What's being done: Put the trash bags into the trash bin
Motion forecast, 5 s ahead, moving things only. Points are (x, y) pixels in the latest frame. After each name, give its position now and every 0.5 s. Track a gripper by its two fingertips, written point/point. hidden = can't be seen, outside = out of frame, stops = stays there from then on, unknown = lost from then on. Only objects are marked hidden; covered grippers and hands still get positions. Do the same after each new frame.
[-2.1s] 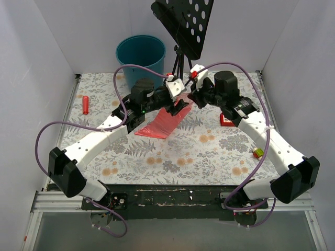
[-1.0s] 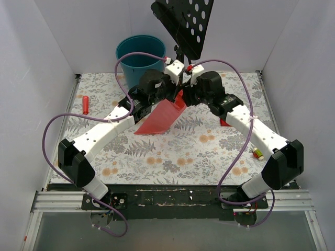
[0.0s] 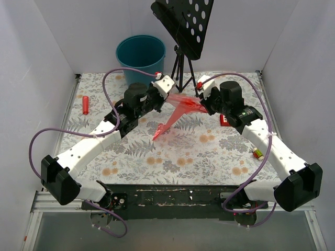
red plastic trash bag: (179, 111) (182, 109) (185, 108) (186, 110) (188, 110) (190, 109) (190, 110) (190, 108) (190, 105) (196, 109) (202, 113)
robot's left gripper: (167, 93)/(168, 94) (156, 80)/(174, 86) (180, 104)/(192, 106) (191, 96)/(204, 95) (187, 104)/(188, 104) (164, 97)/(165, 97) (157, 102)/(158, 102) (154, 100)/(155, 101) (141, 91)/(155, 103) (160, 122)/(171, 126) (183, 114)/(194, 118)
robot's right gripper: (202, 102)/(202, 102) (203, 92)/(203, 92) (211, 87)/(211, 87) (211, 89)/(211, 89) (214, 93)/(214, 93) (217, 99)/(217, 99) (220, 98)/(220, 98) (223, 94)/(223, 94) (230, 89)/(230, 89) (224, 82)/(224, 82) (214, 82)/(214, 82)

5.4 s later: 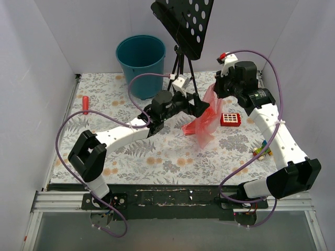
red plastic trash bag: (207, 117) (199, 113) (192, 108) (193, 108) (189, 103) (181, 102) (178, 99) (182, 94) (179, 92) (178, 100) (172, 109)
robot's left gripper: (194, 96)/(209, 104) (188, 99)/(202, 107) (163, 106)/(173, 111) (170, 108)/(171, 109) (172, 94)/(172, 95) (172, 96)/(173, 96) (172, 92)/(173, 92) (171, 79)/(172, 79) (168, 78)/(169, 78) (159, 78)/(160, 78) (148, 75)/(149, 76)
robot's right gripper: (213, 88)/(213, 88) (209, 91)/(209, 91) (219, 92)/(219, 92) (230, 89)/(230, 89) (208, 90)/(220, 82) (188, 120)/(191, 101) (176, 124)/(177, 108) (174, 116)/(177, 103) (174, 108)/(176, 100) (183, 123)/(183, 123) (192, 152)/(191, 149)

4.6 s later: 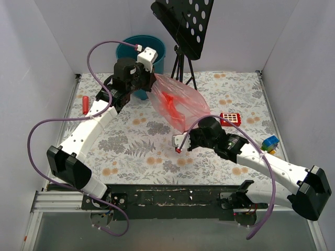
red plastic trash bag: (178, 103) (170, 111) (165, 109) (160, 108) (150, 112) (153, 111) (153, 107) (151, 104) (149, 103) stops
robot's left gripper: (155, 77)/(156, 78) (148, 75)/(149, 76) (151, 81)/(152, 82) (151, 78)/(152, 79) (158, 80)/(159, 81) (158, 78)/(159, 78) (156, 73)/(157, 74) (149, 74)/(150, 75) (151, 76)/(152, 77) (146, 71)/(147, 71) (147, 73)/(148, 74)
robot's right gripper: (185, 132)/(185, 132) (195, 156)/(192, 145) (182, 134)/(182, 117) (194, 145)/(195, 126) (166, 99)/(177, 85) (157, 89)/(170, 77) (150, 86)/(164, 75) (161, 81)/(172, 73) (160, 92)/(173, 79) (142, 85)/(154, 75) (155, 88)/(166, 79)

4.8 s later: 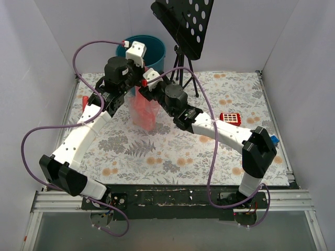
red plastic trash bag: (144, 102) (151, 104) (143, 104) (139, 104) (147, 102) (164, 86) (154, 97) (148, 104) (152, 101) (155, 100) (155, 99)
robot's right gripper: (144, 83)/(156, 74) (166, 89)/(178, 80) (137, 86)/(149, 73) (166, 76)/(179, 67) (144, 94)/(156, 79) (183, 75)/(196, 67) (158, 96)/(167, 82) (139, 85)/(150, 73) (154, 93)/(165, 80) (165, 102)/(173, 88) (165, 118)/(173, 106)

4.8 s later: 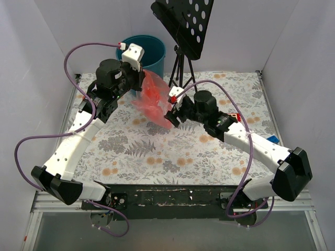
red plastic trash bag: (154, 100) (156, 97) (155, 100) (154, 103) (154, 105) (153, 113) (142, 119) (136, 110) (141, 98) (142, 91) (143, 98)
robot's left gripper: (145, 73)/(146, 73) (143, 71)/(144, 72) (138, 79)/(139, 80) (141, 79)/(142, 80) (142, 79)/(143, 80) (131, 100)/(133, 101) (131, 100)/(132, 100) (129, 78)/(130, 79) (130, 69)/(131, 70) (128, 70)/(129, 71) (129, 74)/(130, 74)
robot's right gripper: (164, 116)/(171, 102) (170, 108)/(177, 101) (173, 103)/(173, 103) (166, 110)/(172, 101) (166, 108)/(166, 107) (191, 92)/(191, 92) (169, 121)/(175, 108) (153, 132)/(157, 119) (148, 108)/(155, 99) (155, 106)/(164, 95) (156, 105)/(165, 92)

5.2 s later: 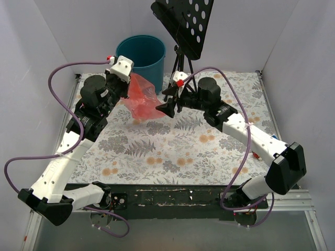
red plastic trash bag: (143, 99) (144, 100) (145, 95) (144, 95) (150, 102) (156, 119) (130, 96) (124, 107) (137, 151) (135, 139) (107, 49)
robot's left gripper: (129, 74)/(130, 75) (130, 75)/(132, 76) (130, 71)/(132, 71) (132, 71)/(133, 71) (130, 81)/(132, 82) (134, 114)/(135, 115) (114, 114)/(116, 114) (100, 75)/(102, 77) (122, 158)/(123, 159) (109, 127)/(110, 127) (52, 11)/(54, 12)
robot's right gripper: (156, 107)/(162, 93) (161, 104)/(167, 91) (159, 111)/(165, 99) (156, 108)/(161, 99) (163, 99)/(163, 99) (174, 108)/(174, 108) (143, 86)/(143, 86) (136, 58)/(136, 58) (170, 154)/(170, 154) (159, 109)/(159, 109) (128, 19)/(128, 19)

